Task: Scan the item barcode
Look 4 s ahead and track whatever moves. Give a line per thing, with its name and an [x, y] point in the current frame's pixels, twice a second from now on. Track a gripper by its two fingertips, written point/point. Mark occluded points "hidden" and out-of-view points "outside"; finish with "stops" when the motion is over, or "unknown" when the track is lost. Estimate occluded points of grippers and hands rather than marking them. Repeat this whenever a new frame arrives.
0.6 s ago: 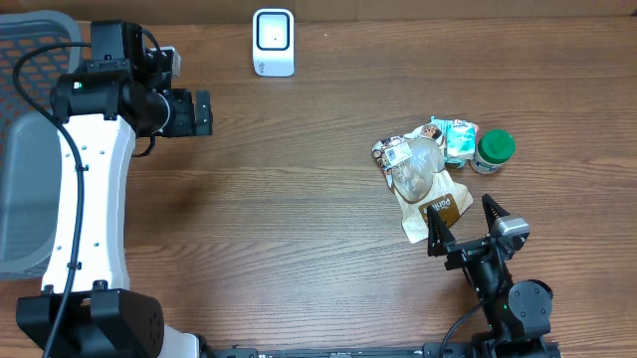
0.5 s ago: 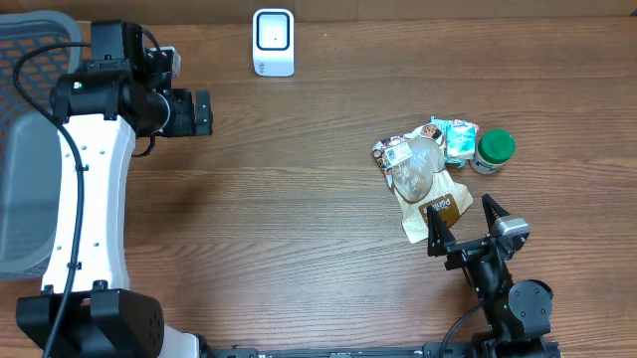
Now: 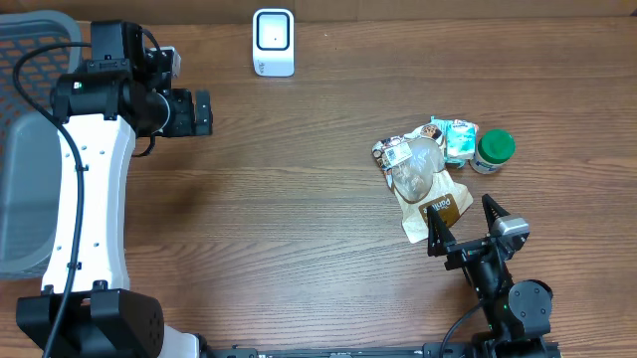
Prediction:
robot's left gripper: [158, 124]/[210, 118] [155, 113]/[214, 113] [141, 121]/[206, 122] [153, 157]/[215, 163] [176, 201]/[230, 207] [177, 206]/[231, 213] stops

